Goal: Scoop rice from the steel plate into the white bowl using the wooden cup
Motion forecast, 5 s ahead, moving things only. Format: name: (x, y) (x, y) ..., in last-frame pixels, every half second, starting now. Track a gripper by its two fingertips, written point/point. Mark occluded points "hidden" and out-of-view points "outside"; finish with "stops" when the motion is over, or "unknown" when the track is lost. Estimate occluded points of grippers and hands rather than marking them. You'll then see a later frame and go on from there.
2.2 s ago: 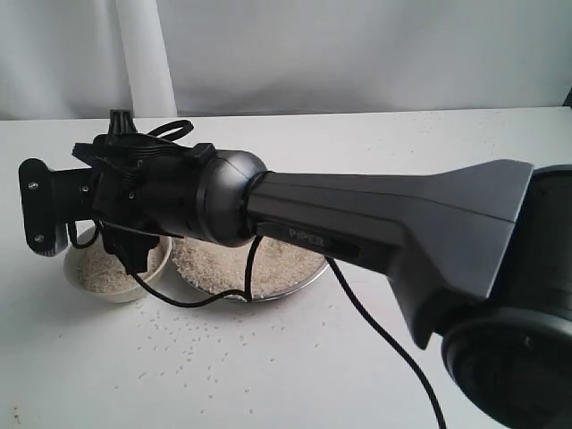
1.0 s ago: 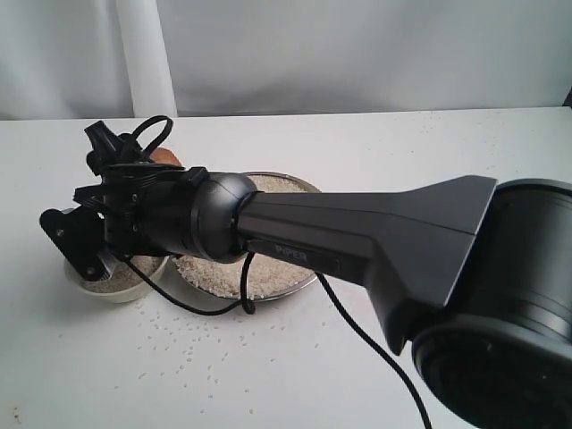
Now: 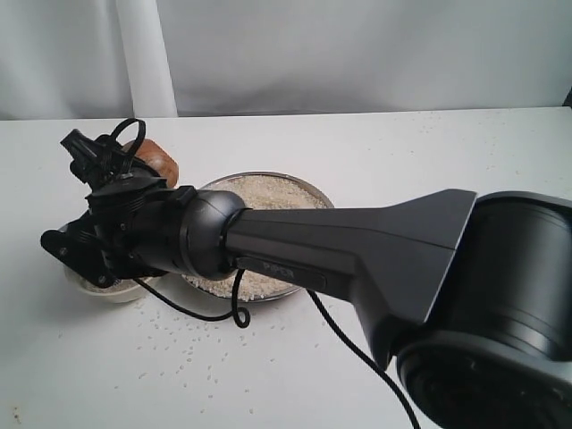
wooden cup: (146, 170) (141, 164) (135, 159) (139, 158) (159, 164) (179, 170) hidden hidden (292, 150) (287, 167) (284, 172)
robot's right gripper: (151, 195)/(104, 155) (143, 192)/(92, 154) (142, 181)/(87, 147) (137, 178)/(79, 145) (123, 199)/(111, 140) (154, 186)/(175, 132) (250, 117)/(257, 53) (297, 139)/(278, 89) (300, 172)/(278, 128) (292, 188)/(270, 145) (287, 199)/(265, 155)

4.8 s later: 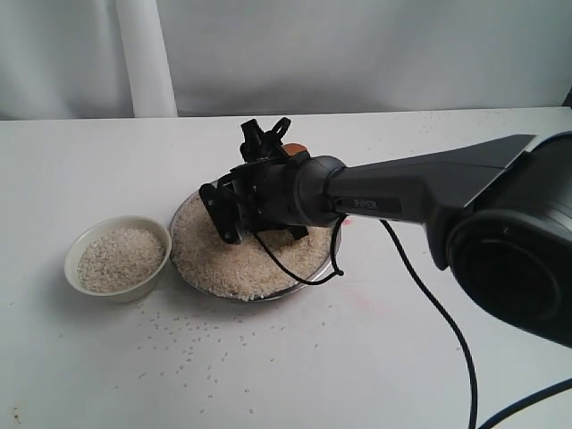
wooden cup: (284, 172) hidden hidden hidden (264, 213) (262, 214) (259, 216) (256, 217) (256, 217) (254, 213) (237, 210)
robot's right gripper: (289, 194)/(268, 151) (272, 211)/(251, 167) (267, 222)/(248, 176) (256, 232)/(243, 184) (248, 238)/(239, 189) (241, 243)/(238, 192) (236, 244)/(247, 195) (227, 241)/(250, 197) (225, 237)/(251, 196) (222, 227)/(254, 188) (214, 216)/(251, 178)

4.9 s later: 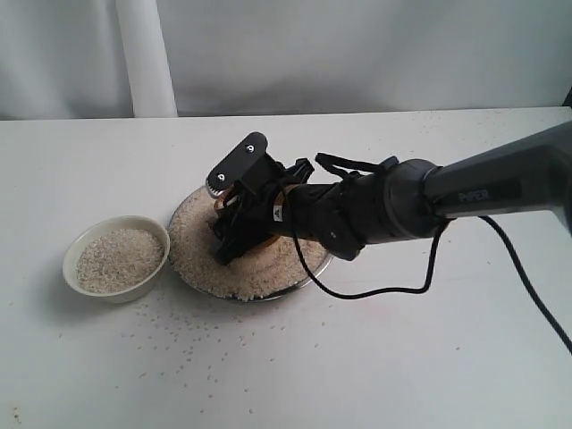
wooden cup: (248, 217) (193, 183) (138, 148) hidden hidden (150, 192) (147, 188) (142, 185) (138, 180) (131, 172) (129, 167)
robot's right gripper: (216, 224)/(252, 187) (206, 199)/(237, 151) (108, 141)/(134, 76) (113, 212)/(110, 151) (130, 210)/(112, 153) (146, 224)/(117, 174) (149, 215)/(113, 169) (147, 210)/(101, 171) (143, 205)/(90, 172) (140, 192)/(81, 166) (131, 188)/(68, 165)

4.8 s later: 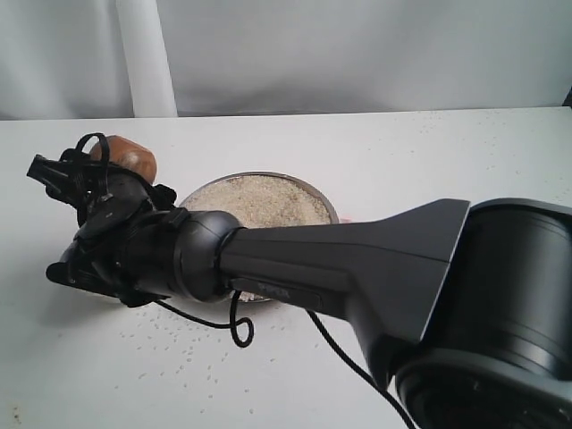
wooden cup: (123, 168) (136, 164) (149, 161) hidden (275, 138) (274, 165) (269, 177) (265, 189) (259, 193) hidden hidden
robot's right gripper: (135, 187)/(74, 163) (131, 193)/(83, 152) (122, 174)/(136, 115) (222, 106)/(245, 47) (267, 161)/(253, 110) (280, 189)/(256, 145) (276, 199)/(249, 158) (269, 212)/(241, 172) (250, 223)/(229, 178) (236, 229)/(223, 180) (229, 234)/(219, 183)

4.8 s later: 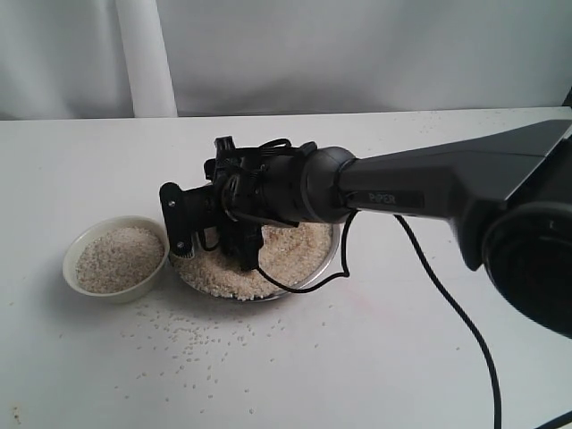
wooden cup: hidden hidden (248, 213) (255, 215) (255, 208) (250, 187) (210, 170) (174, 164) hidden (144, 181) (140, 183)
robot's right gripper: (230, 233)/(219, 183) (227, 239)/(222, 188) (222, 244)/(223, 192) (227, 237)/(244, 190) (219, 219)/(249, 181) (215, 208)/(247, 171) (177, 179)/(212, 136) (99, 178)/(116, 111) (134, 214)/(117, 156) (141, 213)/(112, 161) (138, 218)/(100, 171)

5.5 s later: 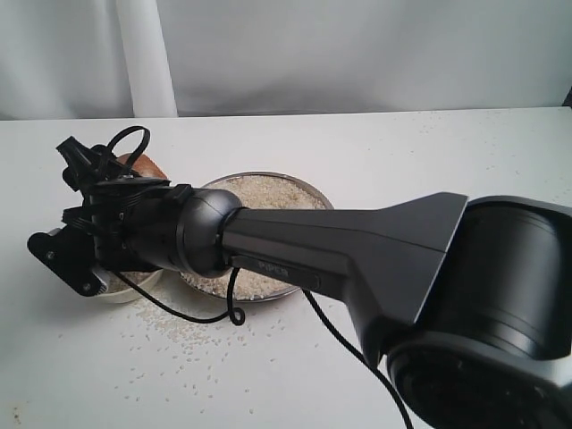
wooden cup: (136, 183) (135, 180) (133, 173) (126, 168) (119, 166) (128, 172) (137, 169) (193, 131) (287, 105) (390, 118) (404, 155)
robot's right gripper: (138, 212)/(94, 169) (140, 208)/(92, 169) (142, 201)/(89, 167) (135, 192)/(77, 163) (130, 183)/(68, 159) (121, 198)/(88, 147) (102, 192)/(125, 135) (105, 194)/(157, 144) (262, 105)/(314, 72) (357, 110)/(416, 89) (366, 159)/(419, 147)

